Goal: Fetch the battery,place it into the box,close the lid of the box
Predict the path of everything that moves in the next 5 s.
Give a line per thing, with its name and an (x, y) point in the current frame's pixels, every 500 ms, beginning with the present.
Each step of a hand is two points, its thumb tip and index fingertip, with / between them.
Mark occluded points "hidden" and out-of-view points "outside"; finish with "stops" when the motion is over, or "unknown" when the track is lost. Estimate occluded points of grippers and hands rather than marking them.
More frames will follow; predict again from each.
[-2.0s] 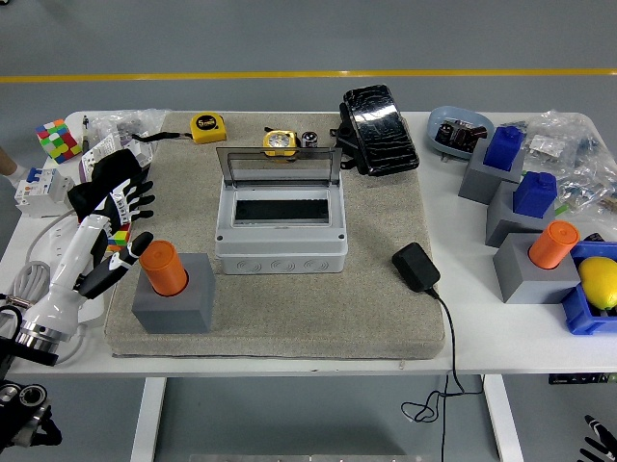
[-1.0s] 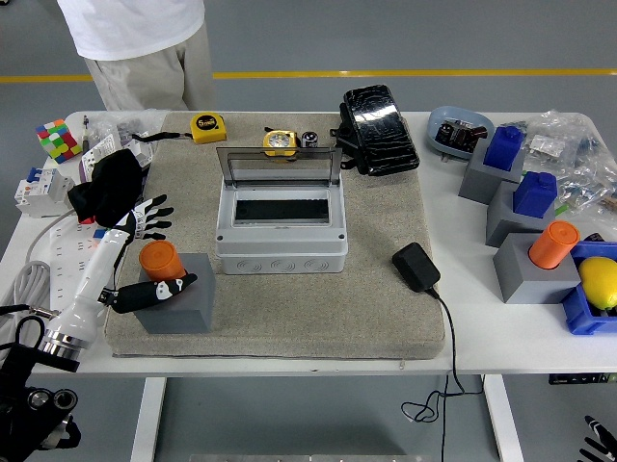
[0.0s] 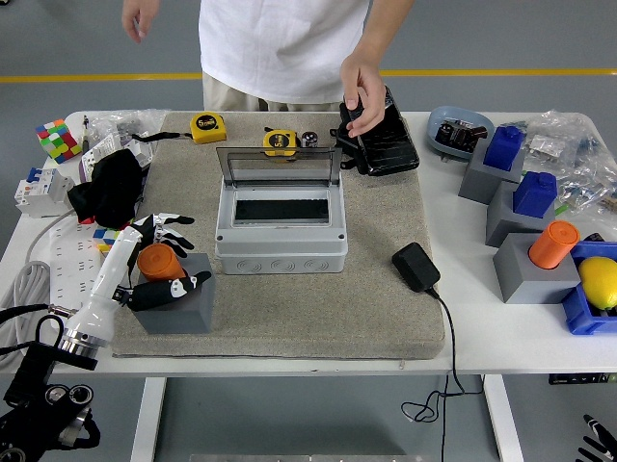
orange cylindrical battery: (162, 269) (162, 268) (162, 267) (173, 223) (233, 197) (285, 201) (298, 197) (296, 199) (295, 207) stops
left robot hand: (209, 274)/(192, 220) (212, 269)/(194, 229) (217, 261)/(193, 236) (235, 231)/(209, 204) (283, 224)/(274, 188) (315, 237)/(321, 197) (323, 229)/(334, 194) (320, 225)/(338, 188) (316, 224)/(337, 187) (325, 203)/(341, 156) (336, 164)/(334, 116)
right robot hand: (585, 416)/(584, 437) (585, 417)/(583, 438) (583, 416)/(582, 437) (582, 417)/(581, 439) (581, 419)/(579, 441) stops
human hand on the left: (142, 35)/(138, 41) (173, 36)/(169, 43) (180, 38)/(176, 46) (183, 43)/(180, 51) (183, 47)/(180, 55) (185, 50)/(182, 58) (185, 51)/(182, 59) stops
human hand on the right: (351, 106)/(351, 134) (325, 169)/(347, 206) stops

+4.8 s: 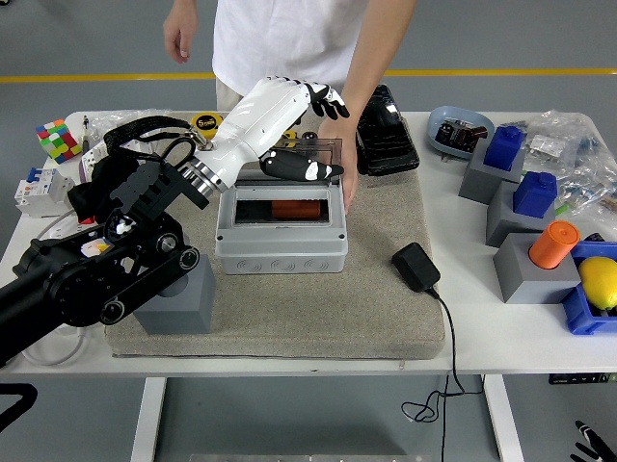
tinted transparent box lid: (281, 162) (281, 162) (281, 169) (281, 197) (280, 203) stops
left robot hand: (341, 170)/(347, 115) (328, 155)/(315, 119) (316, 177)/(296, 138) (289, 216)/(276, 186) (259, 200)/(250, 175) (215, 163)/(206, 145) (157, 130)/(147, 120) (125, 120)/(112, 110) (113, 116)/(97, 105) stops
human hand on the left: (185, 55)/(182, 63) (185, 56)/(182, 64) (186, 58)/(182, 65) (185, 59)/(182, 66) (186, 54)/(183, 61) (177, 36)/(174, 42) (162, 13)/(159, 18) outside outside outside outside
human hand on the right: (324, 170)/(346, 211) (324, 170)/(346, 211) (325, 168)/(346, 210) (325, 170)/(346, 210) (324, 170)/(346, 210) (315, 149)/(341, 182) (303, 116)/(335, 140) outside outside outside outside

